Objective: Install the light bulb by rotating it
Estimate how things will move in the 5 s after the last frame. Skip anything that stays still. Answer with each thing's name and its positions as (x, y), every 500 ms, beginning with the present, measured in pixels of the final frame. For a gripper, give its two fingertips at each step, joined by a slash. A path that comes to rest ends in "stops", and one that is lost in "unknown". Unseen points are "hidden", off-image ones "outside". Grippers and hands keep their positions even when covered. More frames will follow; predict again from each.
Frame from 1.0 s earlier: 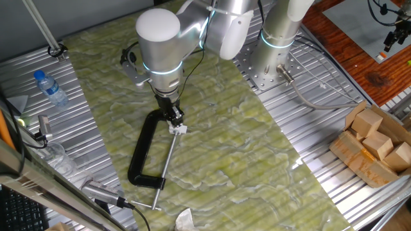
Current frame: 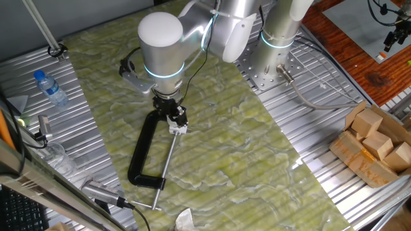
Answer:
gripper: (183, 125)/(166, 113) (185, 121)/(164, 117) (185, 117)/(163, 121) (185, 116)/(164, 122) (183, 118)/(167, 122) (183, 118)/(168, 121) (182, 119)/(169, 120) (182, 121)/(169, 119) (181, 122)/(170, 117) stops

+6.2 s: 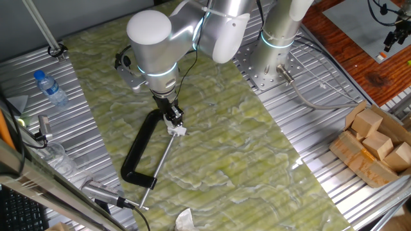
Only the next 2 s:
gripper: (179, 124)/(171, 115) (179, 124)/(171, 115) (181, 124)/(169, 115) (182, 123)/(165, 111) (181, 118)/(165, 104)

